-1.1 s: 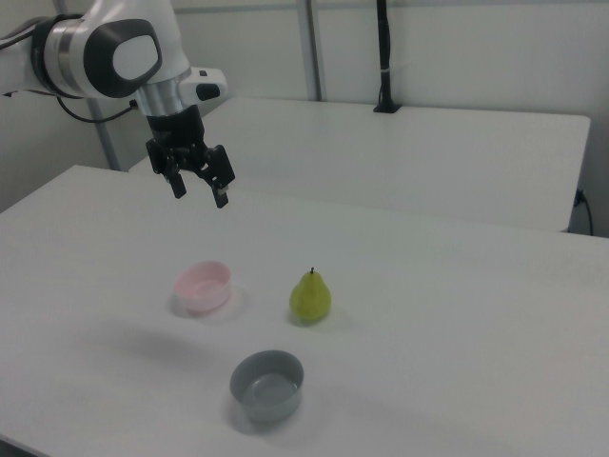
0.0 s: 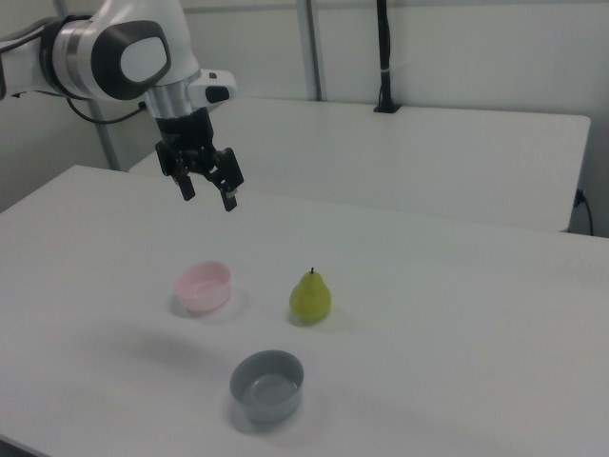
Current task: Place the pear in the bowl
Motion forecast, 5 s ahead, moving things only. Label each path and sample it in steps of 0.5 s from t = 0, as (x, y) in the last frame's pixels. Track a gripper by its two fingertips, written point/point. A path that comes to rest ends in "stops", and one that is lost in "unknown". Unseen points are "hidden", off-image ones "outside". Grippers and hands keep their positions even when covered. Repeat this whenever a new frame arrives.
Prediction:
green pear: (310, 298) (310, 298) (310, 298) (310, 298) (300, 281) (283, 250) (260, 244) (233, 255) (206, 265) (203, 273) (204, 280)
gripper: (232, 208)/(194, 199) (276, 223)/(236, 215) (315, 267)/(274, 262) (329, 297)/(289, 292) (328, 305)/(296, 301) (322, 274)/(289, 270) (241, 231)/(209, 228) (219, 258)/(189, 254) (219, 273)/(190, 269) (216, 279)/(186, 275) (219, 273)/(183, 268)

